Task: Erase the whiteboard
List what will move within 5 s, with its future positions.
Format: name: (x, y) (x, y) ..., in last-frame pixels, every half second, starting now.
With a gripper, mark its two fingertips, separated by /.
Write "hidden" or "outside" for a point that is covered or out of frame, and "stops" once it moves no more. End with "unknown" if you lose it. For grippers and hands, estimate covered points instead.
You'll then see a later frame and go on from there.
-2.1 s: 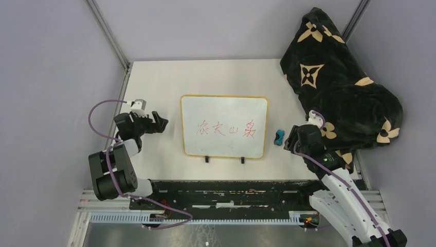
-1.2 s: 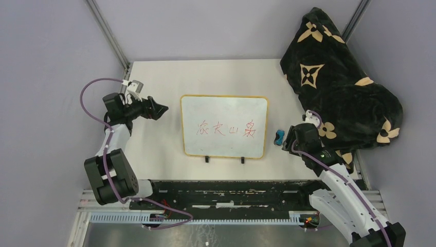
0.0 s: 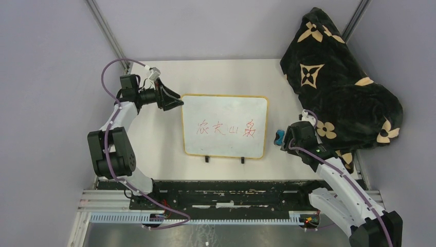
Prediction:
robot's left gripper: (181, 96)/(183, 102) (186, 100)/(187, 102) (186, 103)/(186, 104) (187, 105)/(187, 106) stops
robot's right gripper: (283, 144)/(292, 147) (283, 145)/(293, 147) (284, 144)/(293, 147) (283, 129)/(293, 132) (283, 127)/(293, 130) (283, 128)/(293, 132) (285, 132)/(294, 135) (280, 133)/(288, 136) (277, 133)/(285, 136) stops

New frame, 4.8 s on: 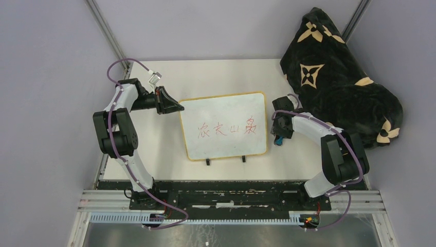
blue eraser: (279, 137) (279, 137) (286, 130) (280, 123) (266, 121) (257, 121) (253, 123) (256, 124) (254, 125) (242, 124) (254, 122)
robot's right gripper: (276, 134)/(284, 136) (278, 137)/(282, 138) (286, 131)/(286, 131) (282, 120)/(282, 120) (262, 124)/(262, 124) (257, 122)/(257, 122) (250, 121)/(250, 121) (254, 119)/(254, 119) (260, 119)/(260, 119) (241, 123)/(241, 123) (258, 118)/(258, 118)

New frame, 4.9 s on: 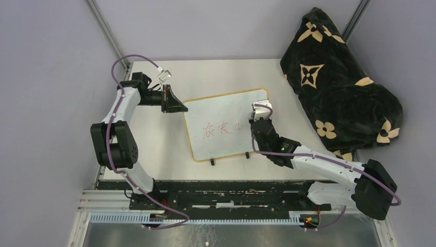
blue eraser: (253, 122) (255, 122) (253, 117) (259, 113) (258, 114) (250, 120) (253, 121) (254, 122) (261, 119) (257, 119) (259, 115)
robot's right gripper: (256, 119)/(256, 119) (258, 119)/(258, 119) (252, 115)/(252, 115) (264, 109)/(264, 109) (260, 112)/(260, 112) (251, 120)/(251, 120) (264, 121)/(264, 121) (254, 121)/(254, 121) (265, 116)/(265, 116) (258, 117)/(258, 117) (260, 115)/(260, 115)

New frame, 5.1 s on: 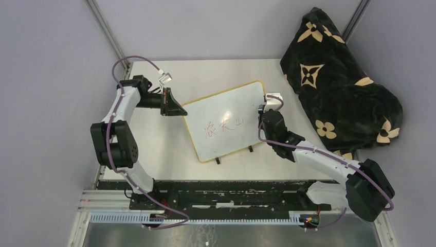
blue eraser: (262, 113) (257, 114) (253, 122) (265, 122) (260, 123) (254, 121) (257, 112) (249, 98) (255, 99) (255, 104) (242, 115)
robot's right gripper: (263, 112)/(263, 112) (257, 112)/(257, 112) (249, 125)/(249, 125) (266, 121)/(266, 121) (260, 123)/(260, 123) (255, 120)/(255, 120) (259, 112)/(259, 112) (250, 96)/(250, 96) (256, 98)/(256, 98) (256, 104)/(256, 104) (240, 115)/(240, 115)

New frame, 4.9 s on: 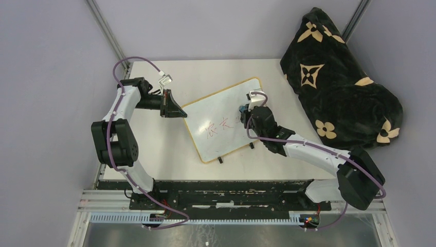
blue eraser: (244, 114) (236, 118) (249, 119) (245, 120) (237, 122) (240, 122) (242, 120) (224, 124) (218, 121) (229, 112) (219, 120)
robot's right gripper: (244, 113)/(244, 113) (237, 117)/(237, 117) (252, 118)/(252, 118) (245, 118)/(245, 118) (235, 122)/(235, 122) (244, 120)/(244, 120) (243, 119)/(243, 119) (216, 124)/(216, 124) (221, 118)/(221, 118) (233, 109)/(233, 109) (217, 120)/(217, 120)

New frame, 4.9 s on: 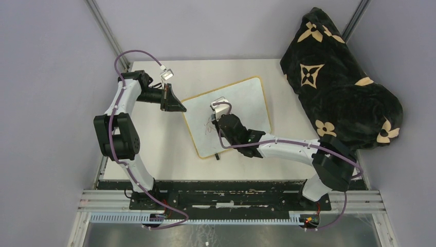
blue eraser: (216, 121) (231, 113) (226, 121) (225, 126) (234, 123) (232, 124) (226, 126) (228, 123) (218, 124) (214, 120) (216, 114)
robot's right gripper: (218, 120)/(218, 120) (233, 111)/(233, 111) (237, 115)/(237, 115) (223, 126)/(223, 126) (244, 119)/(244, 119) (232, 125)/(232, 125) (224, 124)/(224, 124) (239, 120)/(239, 120) (217, 123)/(217, 123) (206, 129)/(206, 129) (222, 109)/(222, 109)

